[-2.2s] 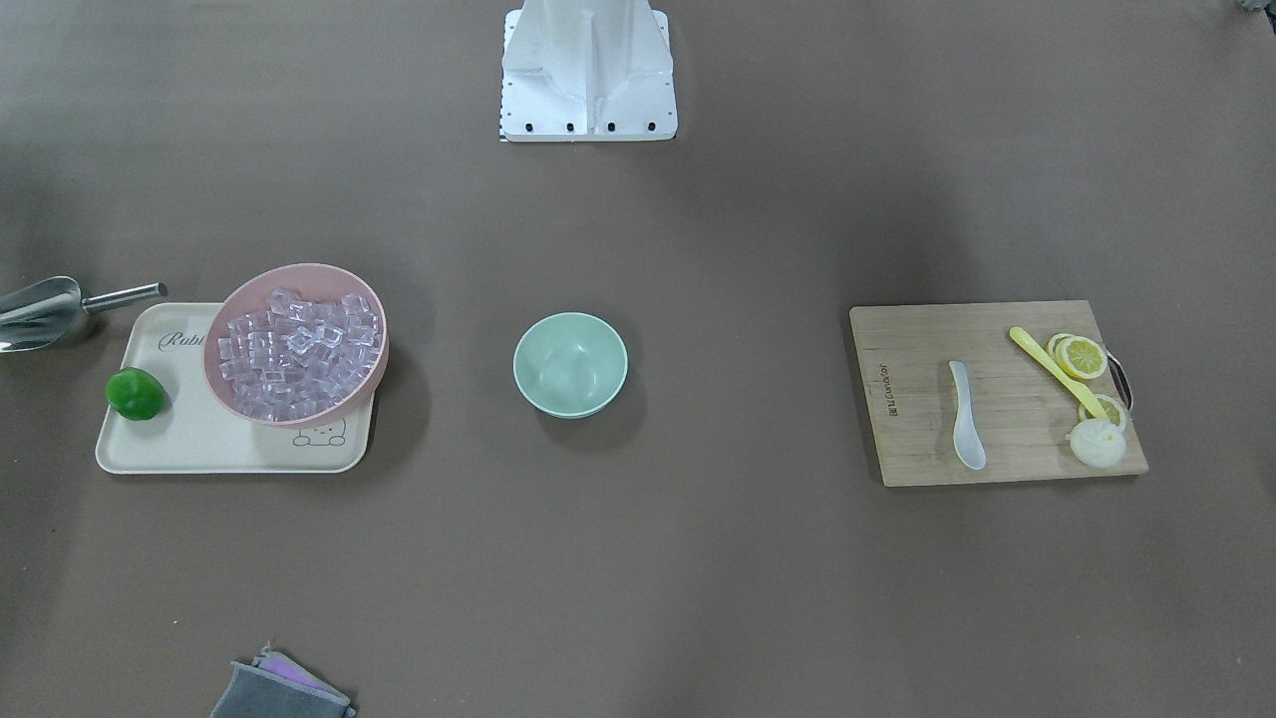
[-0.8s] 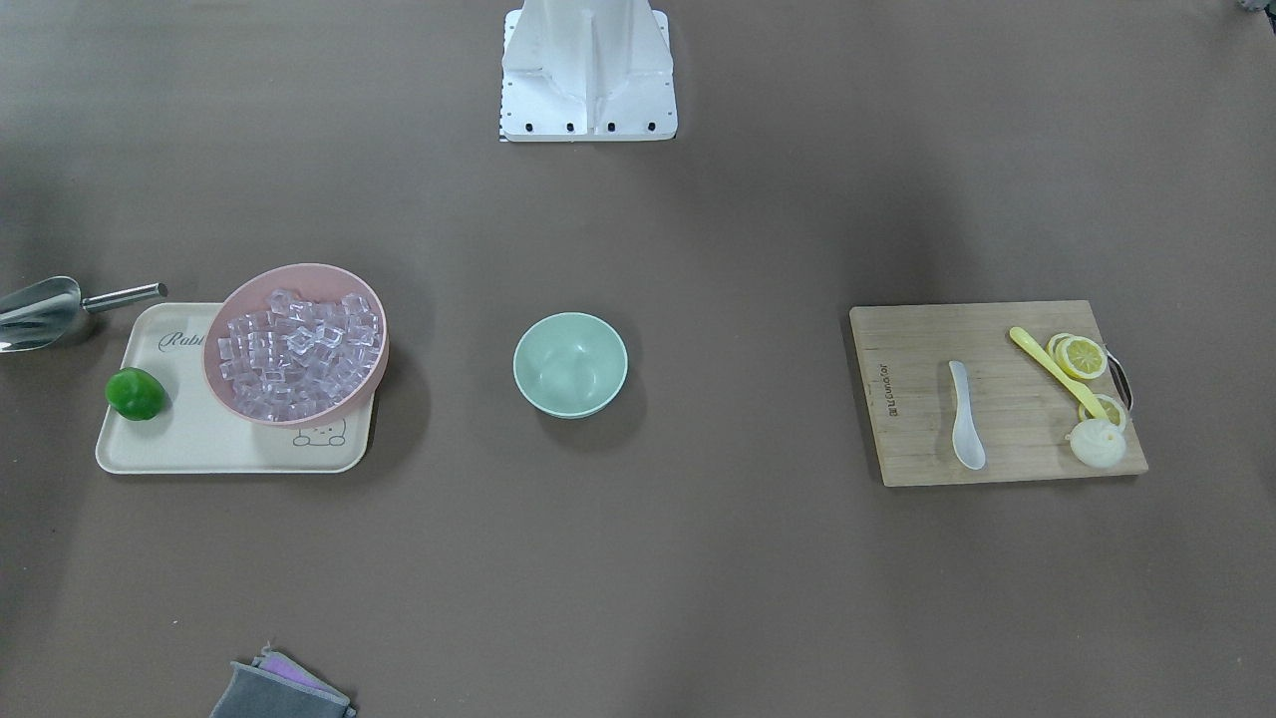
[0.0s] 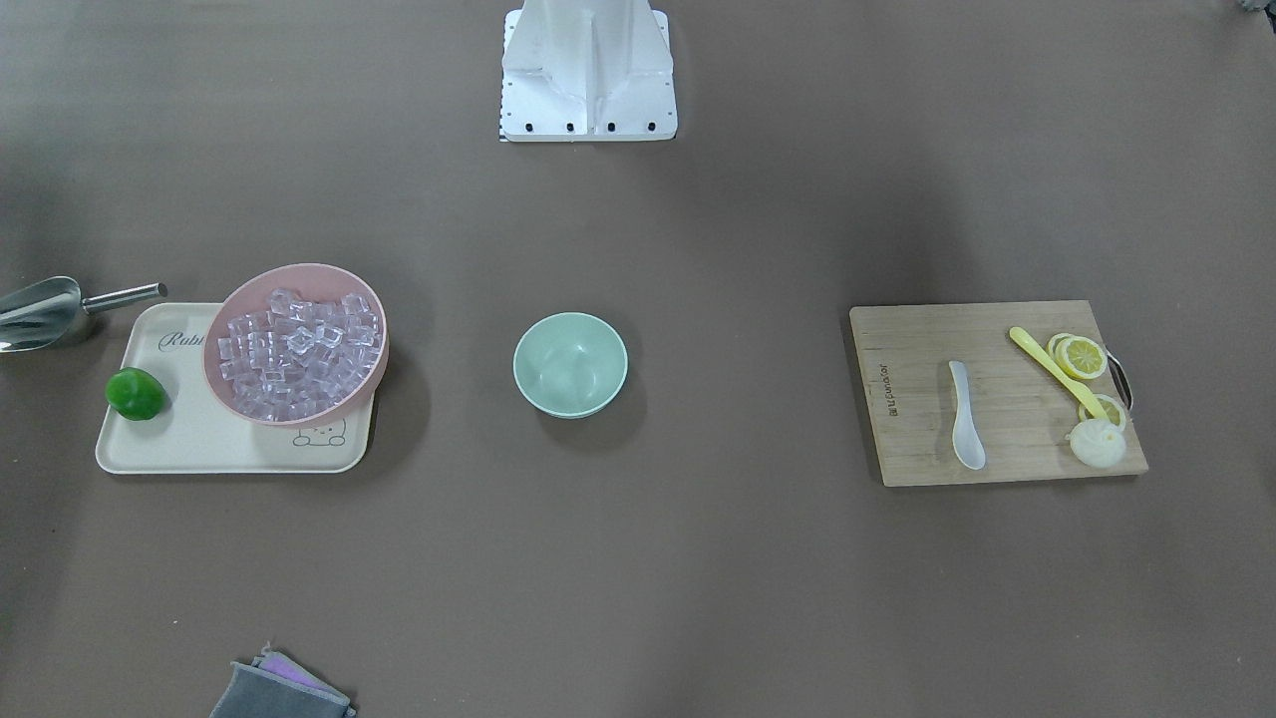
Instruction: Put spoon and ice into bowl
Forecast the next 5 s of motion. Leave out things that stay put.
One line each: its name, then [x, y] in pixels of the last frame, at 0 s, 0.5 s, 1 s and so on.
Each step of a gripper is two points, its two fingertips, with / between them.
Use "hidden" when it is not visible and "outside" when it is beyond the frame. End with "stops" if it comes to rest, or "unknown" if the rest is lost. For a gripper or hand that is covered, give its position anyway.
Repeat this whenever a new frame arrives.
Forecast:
white ceramic spoon: [967, 419] [967, 419] [967, 419] [967, 419] [967, 419] [967, 419] [967, 419] [965, 419] [963, 419] [954, 418] [937, 418]
robot's left gripper: outside outside outside [1274, 394]/[1184, 383] [1120, 402]/[1043, 401] [1016, 398]/[945, 396] [986, 394]/[931, 391] [979, 395]/[939, 393] [966, 400]/[945, 399] [958, 382]/[945, 381] [929, 381]/[915, 380]
robot's right gripper: outside outside outside outside outside outside outside outside outside outside [193, 274]/[110, 325]

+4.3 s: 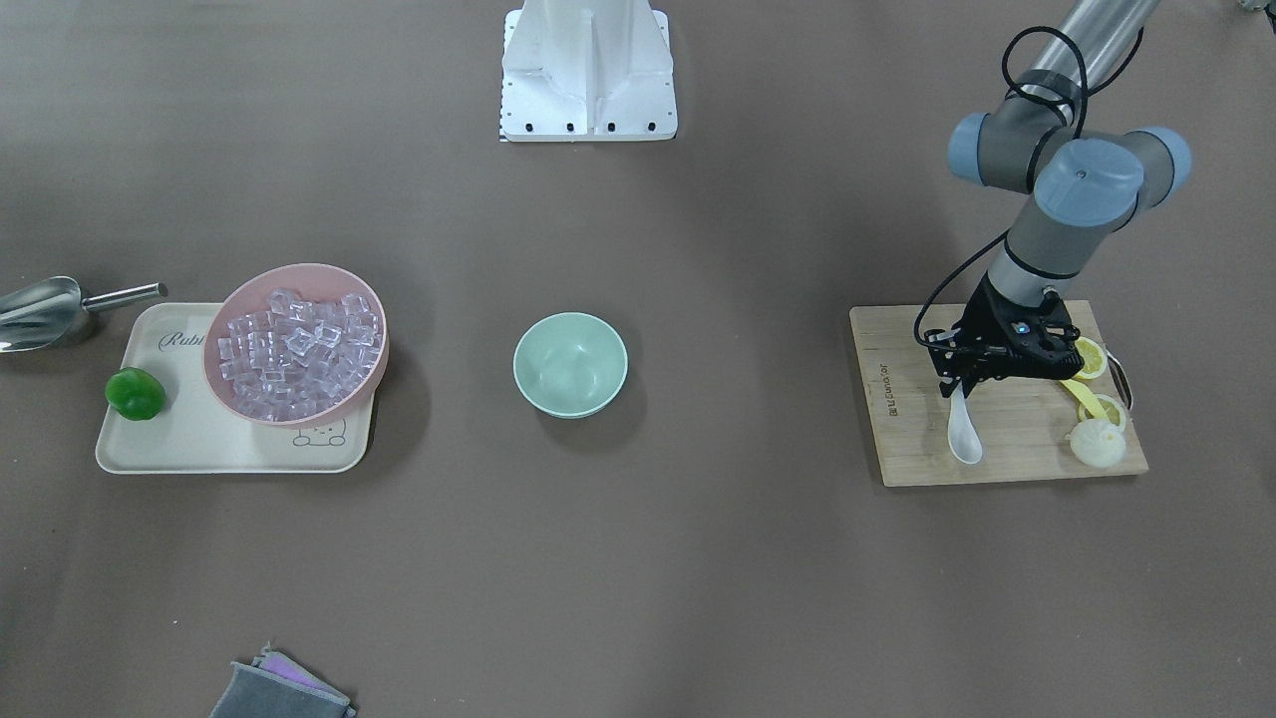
white ceramic spoon: [961, 419] [944, 418] [927, 417] [923, 417] [923, 417] [923, 417] [925, 417] [926, 417] [915, 417] [892, 417] [869, 417]
robot's left gripper: [956, 393]/[944, 392] [946, 378]/[933, 377] [920, 382]/[906, 381] [917, 383]/[903, 382] [916, 381]/[902, 380] [918, 381]/[904, 380] [921, 382]/[907, 381] [921, 382]/[907, 382] [920, 382]/[906, 381] [905, 381]/[891, 381] [882, 380]/[868, 380]
robot's right gripper: outside [100, 287]/[7, 329] [250, 289]/[179, 349] [275, 311]/[221, 379] [301, 308]/[261, 375] [324, 304]/[293, 360] [333, 311]/[306, 359] [337, 322]/[316, 358] [337, 327]/[320, 356] [331, 331]/[320, 349] [324, 333]/[314, 349]

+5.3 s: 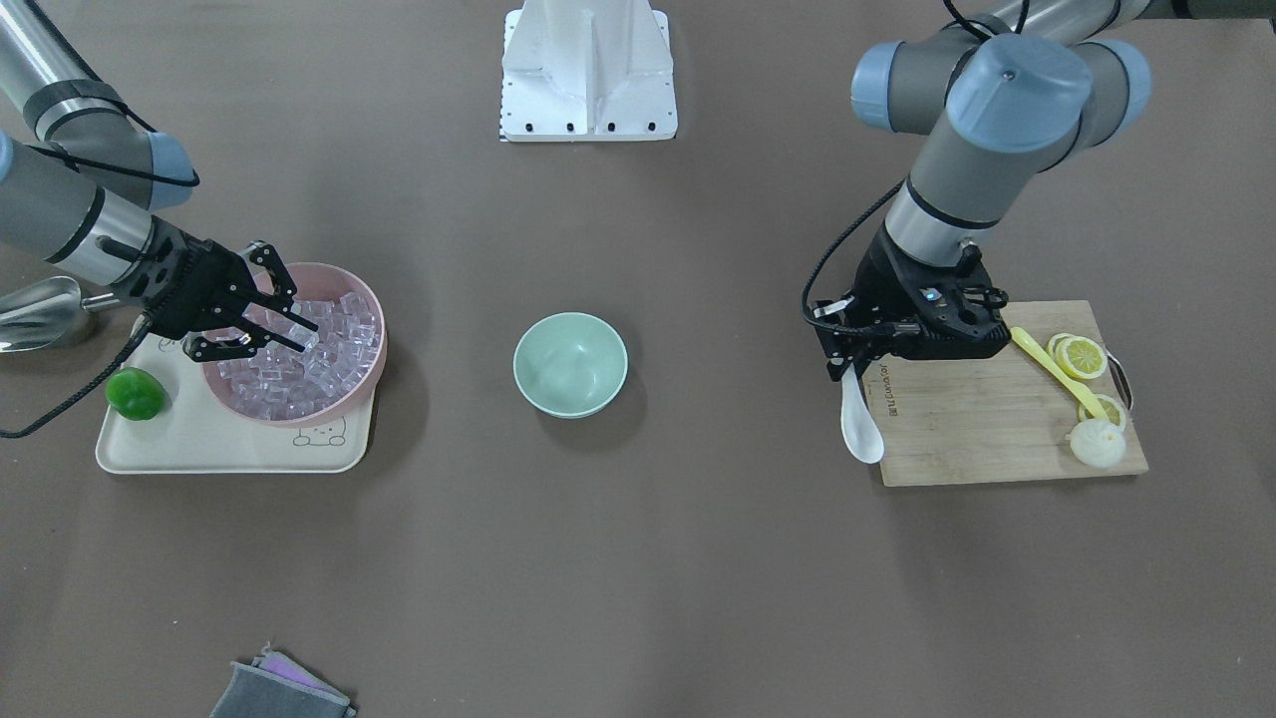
white ceramic spoon: [857, 417] [710, 357] [610, 345] [570, 347] stops
clear ice cube: [299, 335] [305, 328] [337, 329] [391, 328] [472, 343] [562, 367] [586, 376] stops
robot's left gripper: [847, 376]/[833, 376] [709, 325]/[696, 325] [600, 305]/[587, 306] [596, 313]/[551, 314] [737, 334]/[659, 328] [856, 373]/[773, 365] [904, 391]/[818, 385] [1073, 426]/[982, 427] outside/[1223, 350] outside outside
robot's right gripper: [315, 331]/[304, 348] [314, 322]/[300, 339] [349, 330]/[332, 345] [394, 330]/[376, 344] [506, 329]/[488, 341] [577, 344]/[558, 355] [609, 318]/[551, 349] [512, 314]/[430, 349] [254, 347]/[163, 369] outside outside

